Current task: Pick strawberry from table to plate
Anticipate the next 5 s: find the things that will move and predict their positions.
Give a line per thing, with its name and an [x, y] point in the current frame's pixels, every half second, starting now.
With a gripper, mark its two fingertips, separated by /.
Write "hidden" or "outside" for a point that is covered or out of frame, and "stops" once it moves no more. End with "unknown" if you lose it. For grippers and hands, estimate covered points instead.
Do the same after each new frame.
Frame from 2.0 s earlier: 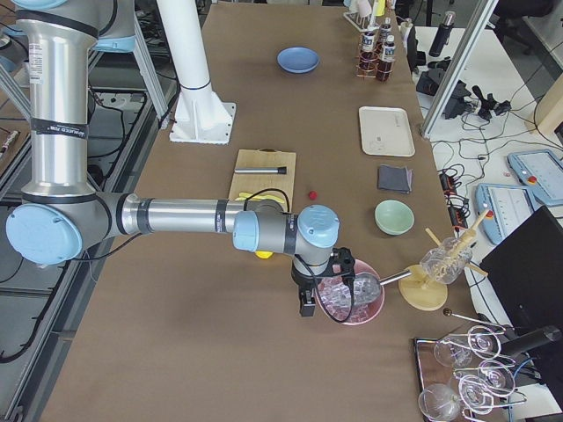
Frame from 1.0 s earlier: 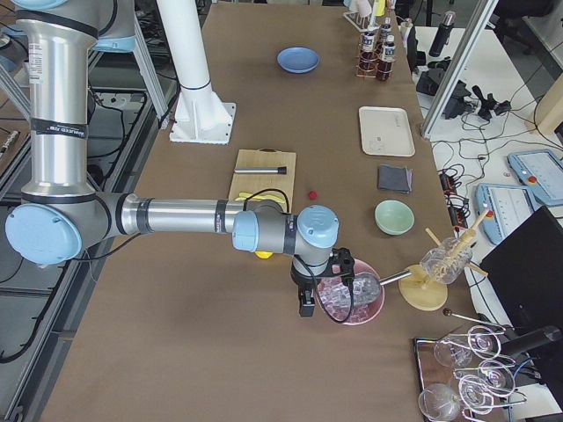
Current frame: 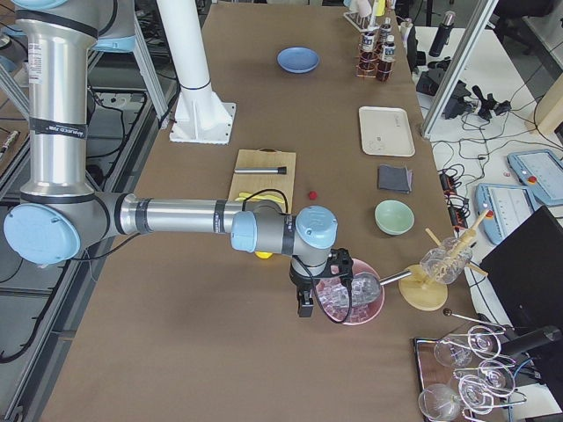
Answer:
blue plate: [298, 60] [298, 60] [298, 60] [298, 60] [298, 60] [298, 60] [298, 60] [302, 62] [308, 65] [313, 73] [316, 99]
robot's left gripper: outside outside outside/[314, 5] [318, 19]/[311, 23] [312, 39]/[306, 43] [306, 47]/[301, 50] [304, 51]/[300, 53] [304, 54]/[302, 55] [307, 56]/[307, 56] [317, 64]/[317, 64] [319, 90]/[319, 90]
robot's right gripper: [299, 280]/[302, 311] [299, 280]/[302, 311] [302, 276]/[306, 306] [306, 266]/[312, 296] [304, 267]/[310, 297] stops

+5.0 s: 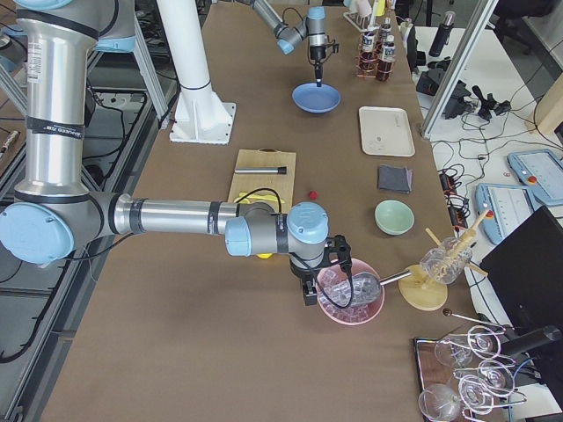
blue plate: [316, 98] [313, 114] [311, 125] stops
robot's left gripper: [319, 88]/[319, 88] [315, 108]/[315, 108] [315, 110]/[315, 110] [320, 96]/[318, 101] [329, 61]/[325, 66] [334, 24]/[328, 31] outside outside stops
robot's right gripper: [302, 269]/[308, 299] [302, 269]/[309, 299] [303, 268]/[309, 298] [311, 254]/[315, 282] [325, 222]/[325, 246] [330, 196]/[328, 217] [328, 179]/[326, 199] [322, 178]/[320, 196] [316, 183]/[314, 200] [314, 186]/[312, 202] [313, 189]/[312, 202]

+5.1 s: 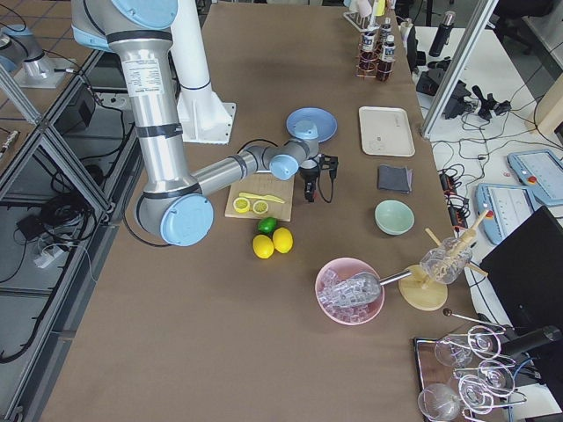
red strawberry: [312, 195] [313, 184] [316, 168] [316, 150] [312, 136] [309, 124] stops
robot's right gripper: [313, 189]/[311, 202] [312, 189]/[311, 195] [316, 169]/[314, 175] [317, 140]/[314, 145] [316, 125]/[312, 129] [310, 124]/[306, 128] [309, 127]/[305, 131] [312, 124]/[304, 132] [320, 115]/[309, 126] [339, 128]/[331, 140] [348, 178]/[347, 195]

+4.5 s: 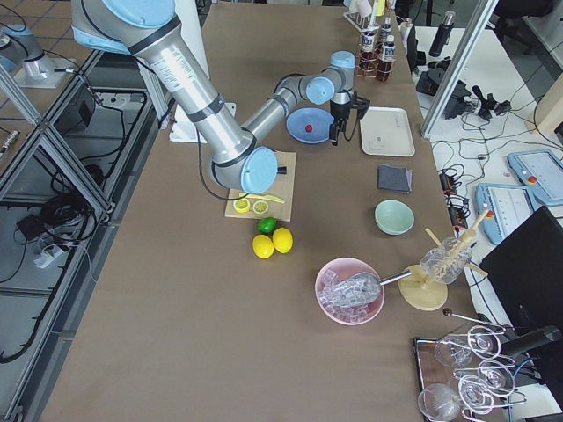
robot's right gripper: [341, 131]/[333, 144] [346, 182]/[347, 199] [327, 233]/[333, 257] [309, 279]/[317, 309] [298, 291]/[304, 324] [293, 294]/[299, 326] stops

